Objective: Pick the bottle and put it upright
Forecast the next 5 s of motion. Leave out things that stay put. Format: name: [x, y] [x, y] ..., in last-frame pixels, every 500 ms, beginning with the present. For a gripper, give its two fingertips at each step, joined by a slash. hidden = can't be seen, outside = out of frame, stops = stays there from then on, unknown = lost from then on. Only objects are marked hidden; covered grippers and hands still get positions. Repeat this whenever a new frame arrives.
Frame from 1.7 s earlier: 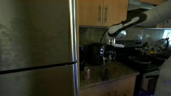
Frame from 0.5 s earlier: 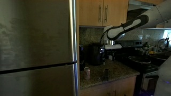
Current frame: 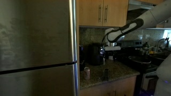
gripper: [114, 61]/[106, 61] [116, 62]/[109, 62] [114, 65]/[107, 64] [112, 67]/[105, 66] [112, 69]/[105, 68] [112, 71]/[105, 70] [110, 72]/[103, 70] [112, 72]/[105, 70] [110, 72]/[104, 69] [109, 73]/[105, 71] [110, 72]/[105, 71]

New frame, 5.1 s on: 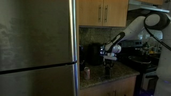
dark glass bottle: [108, 72] [106, 69] [106, 70] [106, 70] [106, 70] [106, 70] [106, 70] [106, 70] [105, 69] [104, 67] [103, 64]
gripper: [110, 70]/[106, 69] [107, 60]/[103, 60] [107, 58]/[103, 57] [110, 60]/[103, 59] [111, 61]/[104, 60] [111, 65]/[104, 64] [110, 68]/[103, 67] [109, 69]/[104, 69] [106, 69]/[103, 68] [105, 67]/[102, 66] [103, 60]/[99, 60]

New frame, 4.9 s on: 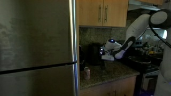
dark glass bottle: [103, 64] [101, 61] [98, 58] [96, 56] [96, 55] [96, 54] [95, 54] [96, 54] [96, 55] [96, 59] [95, 60]
gripper: [103, 61]/[100, 61] [103, 59]/[99, 59] [99, 54]/[96, 53] [97, 52]/[94, 52] [97, 51]/[94, 51] [96, 48]/[93, 48] [96, 48]/[93, 48] [95, 49]/[92, 49] [95, 50]/[92, 50] [97, 58]/[94, 58] [95, 55]/[92, 56]

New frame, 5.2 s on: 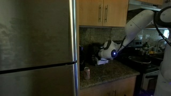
dark glass bottle: [94, 60] [94, 60] [95, 63] [95, 63] [94, 63] [94, 62] [95, 63] stops
gripper: [94, 55]/[91, 56] [94, 56]/[91, 56] [95, 59]/[92, 59] [95, 60]/[92, 60] [95, 58]/[92, 59] [96, 59]/[92, 59] [97, 60]/[94, 61] stops

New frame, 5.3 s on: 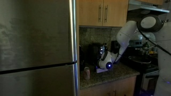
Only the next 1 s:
gripper: [98, 61]/[92, 63] [99, 66]/[93, 67] [100, 70]/[93, 70]

